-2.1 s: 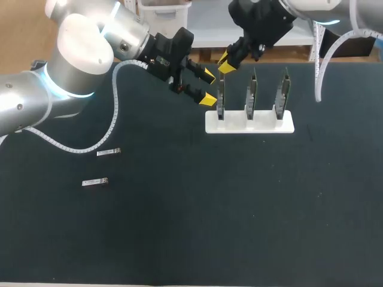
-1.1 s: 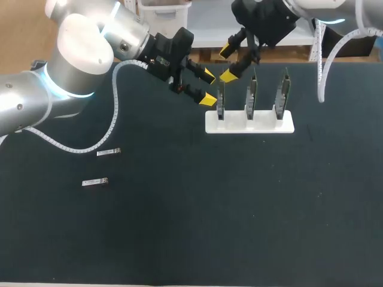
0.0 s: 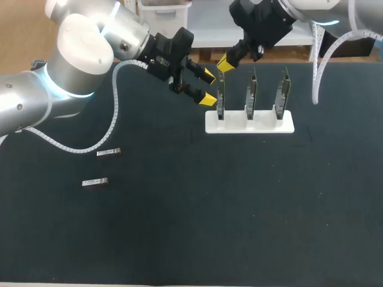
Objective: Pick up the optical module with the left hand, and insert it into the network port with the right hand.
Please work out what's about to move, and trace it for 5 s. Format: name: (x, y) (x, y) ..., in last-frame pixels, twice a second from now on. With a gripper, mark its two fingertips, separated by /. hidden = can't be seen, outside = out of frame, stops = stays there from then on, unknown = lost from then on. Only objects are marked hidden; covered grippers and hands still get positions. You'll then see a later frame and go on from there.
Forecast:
robot's right gripper: (221, 68)/(221, 68) (220, 69)/(220, 69) (220, 70)/(220, 70) (220, 71)/(220, 71) (221, 70)/(221, 70) (220, 68)/(220, 68) (220, 71)/(220, 71) (220, 71)/(220, 71) (221, 60)/(221, 60) (248, 58)/(248, 57) (272, 64)/(272, 64)

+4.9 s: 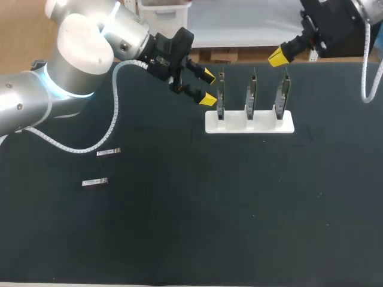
robot's left gripper: (213, 82)/(214, 101) (213, 82)/(214, 101) (213, 82)/(214, 101) (213, 82)/(214, 101) (213, 82)/(214, 101) (213, 82)/(214, 101) (213, 82)/(214, 101) (213, 80)/(213, 100) (198, 83)/(198, 104) (168, 94)/(167, 117) (138, 110)/(138, 136)
robot's right gripper: (271, 62)/(271, 62) (270, 67)/(270, 67) (268, 69)/(268, 69) (265, 70)/(265, 70) (264, 71)/(264, 70) (264, 73)/(263, 69) (267, 80)/(261, 63) stops

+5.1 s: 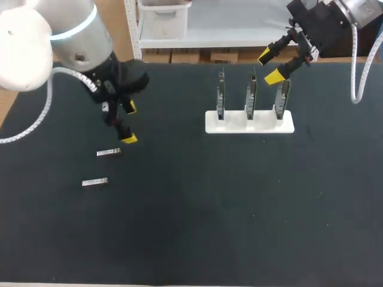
silver optical module: (108, 152) (108, 152) (108, 152) (108, 152) (108, 152) (108, 152) (108, 152) (109, 153) (111, 137) (115, 110) (118, 76)
robot's left gripper: (132, 113)/(132, 140) (114, 130)/(116, 158) (101, 139)/(102, 166) (97, 142)/(97, 169) (100, 142)/(101, 168) (101, 144)/(101, 169) (100, 146)/(100, 170) (101, 152)/(101, 169) (103, 159)/(102, 162) (112, 141)/(113, 145) (111, 86)/(113, 89)

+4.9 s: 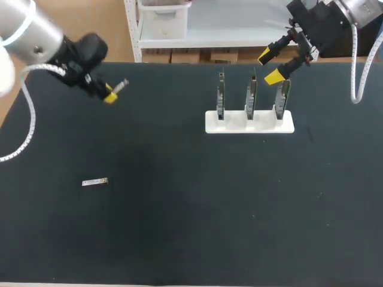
silver optical module: (119, 88) (132, 43) (165, 22) (203, 22) (240, 31) (251, 37) (254, 43) (257, 47) (257, 51) (257, 54) (257, 56)
robot's left gripper: (111, 98)/(113, 101) (122, 46)/(125, 49) (159, 28)/(161, 31) (205, 28)/(206, 31) (242, 39)/(242, 43) (248, 44)/(248, 47) (253, 51)/(254, 54) (256, 57)/(256, 60) (257, 62)/(257, 65) (258, 65)/(258, 67) (256, 67)/(257, 69)

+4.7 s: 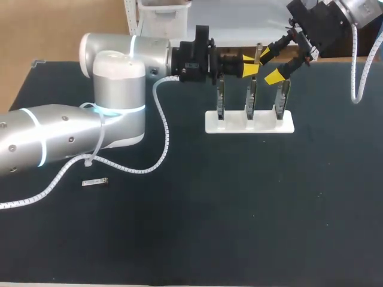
robot's right gripper: (267, 81)/(261, 63) (267, 81)/(261, 63) (267, 81)/(261, 63) (267, 81)/(261, 63) (268, 69)/(262, 51) (265, 62)/(258, 43) (259, 59)/(253, 41) (258, 60)/(253, 43) (260, 61)/(255, 43) (259, 55)/(257, 50) (259, 53)/(258, 51)

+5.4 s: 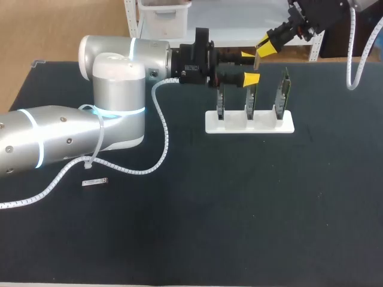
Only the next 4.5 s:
robot's left gripper: (255, 62)/(258, 77) (253, 61)/(256, 83) (243, 65)/(245, 90) (244, 68)/(246, 89) (243, 68)/(244, 89) (244, 69)/(245, 91) (244, 71)/(245, 92) stops

